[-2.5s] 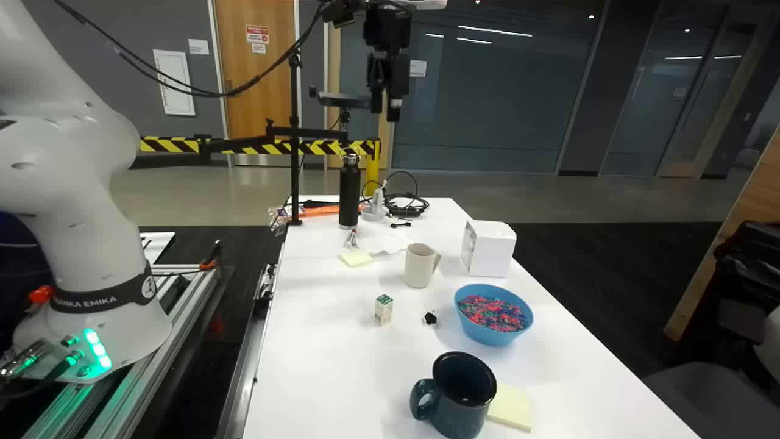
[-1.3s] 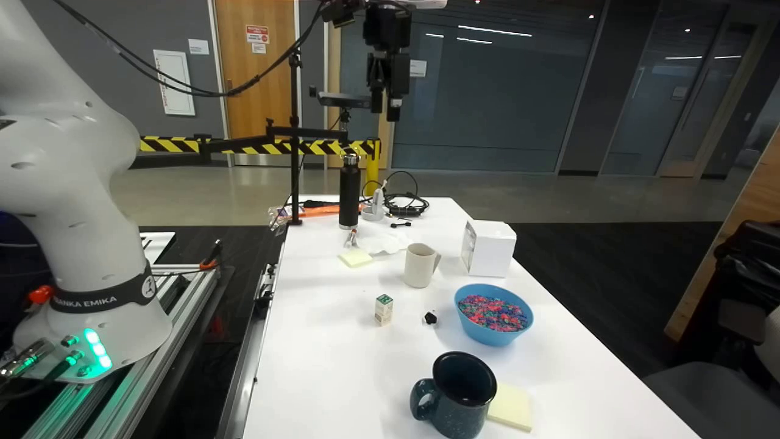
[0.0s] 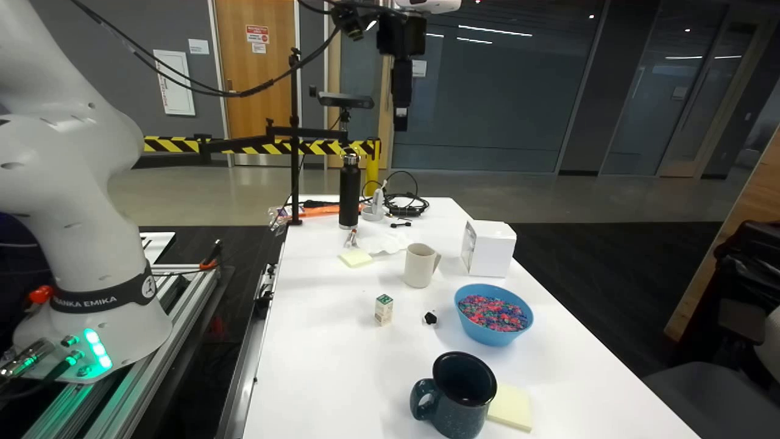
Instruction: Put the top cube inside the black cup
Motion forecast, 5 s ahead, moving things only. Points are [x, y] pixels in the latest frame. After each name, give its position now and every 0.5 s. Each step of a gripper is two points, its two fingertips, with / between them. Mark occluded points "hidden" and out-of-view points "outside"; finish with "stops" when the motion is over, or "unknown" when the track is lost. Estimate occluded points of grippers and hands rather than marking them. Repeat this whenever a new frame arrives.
gripper: [402, 131]/[401, 125] [403, 143]/[407, 140] [404, 150]/[408, 146] [408, 153]/[414, 148] [422, 159]/[423, 151] [413, 173]/[412, 160] [414, 169]/[411, 156] [412, 179]/[409, 165] [395, 218]/[390, 204] [394, 233]/[387, 218] [396, 254]/[388, 237]

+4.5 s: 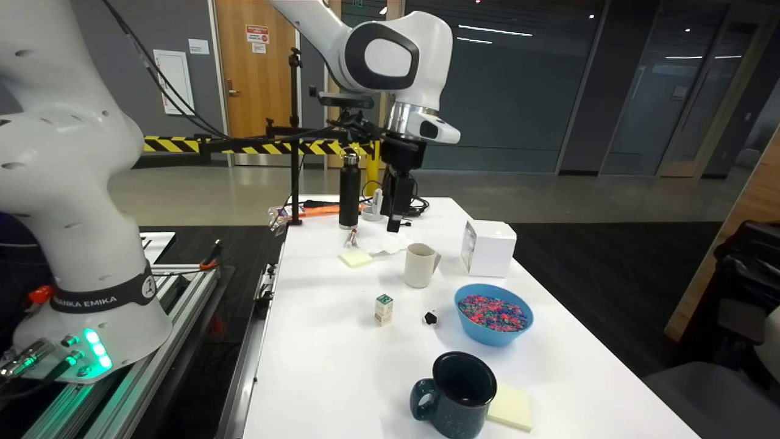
gripper: [393, 232]/[386, 217] [397, 253]/[388, 237] [395, 259]/[386, 242] [398, 259]/[388, 243] [396, 273]/[384, 255] [391, 285]/[378, 265] [392, 295]/[378, 274] [392, 301]/[377, 280] [391, 306]/[375, 285] [390, 311]/[374, 289] [397, 308]/[380, 287]

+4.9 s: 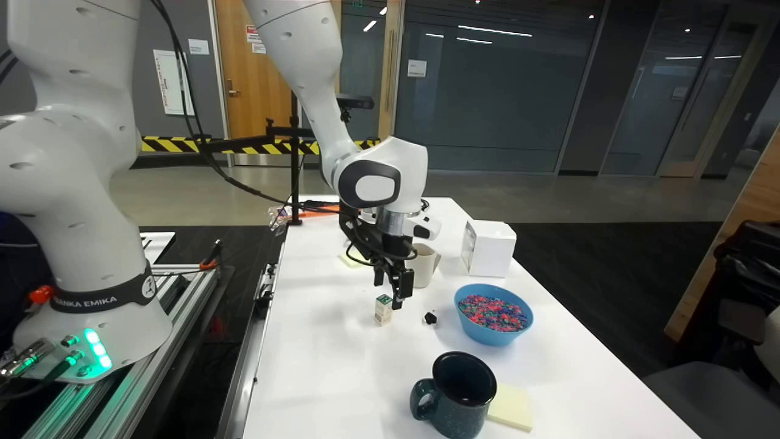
green-topped wooden cube: [384, 305] [384, 305] [384, 305] [385, 306] [387, 304] [393, 288] [400, 272] [388, 295] [394, 306] [401, 308] [412, 338]
gripper: [397, 308]/[380, 287] [394, 311]/[377, 289] [391, 314]/[376, 296] [386, 313]/[379, 304] [388, 313]/[381, 304] [401, 292]/[393, 285] [399, 277]/[394, 269] [383, 300]/[385, 291] [386, 316]/[392, 306] [394, 313]/[399, 303] [401, 344]/[409, 332]

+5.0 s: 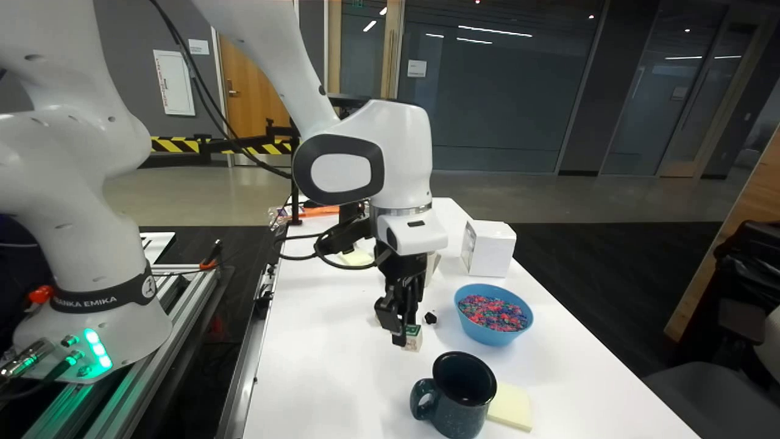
green-topped wooden cube: [412, 338] [424, 359] [434, 365] [443, 369] [456, 369] [470, 368] [481, 366] [483, 361] [471, 373] [458, 390] [457, 393]
gripper: [401, 344]/[409, 332] [412, 368]/[422, 354] [417, 366]/[424, 352] [431, 376]/[440, 361] [439, 378]/[448, 363] [456, 376]/[464, 361] [472, 373]/[479, 358] [474, 365]/[480, 350] [475, 366]/[482, 351] [470, 374]/[485, 340] [461, 375]/[479, 337]

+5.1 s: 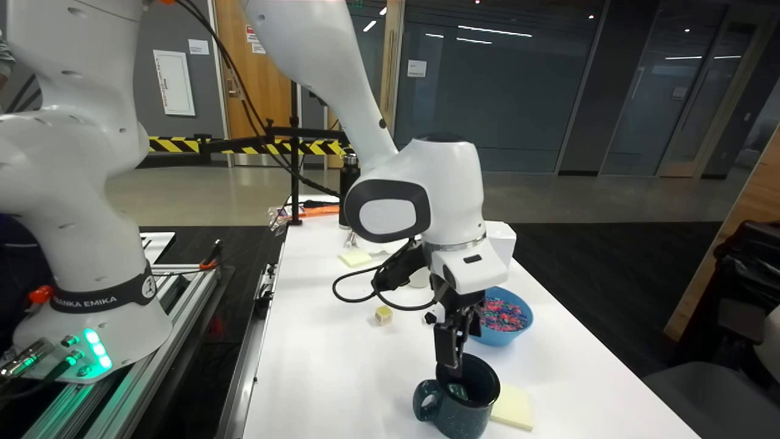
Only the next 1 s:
gripper: [457, 374]/[474, 337] [430, 313]/[439, 285] [404, 258]/[406, 238]

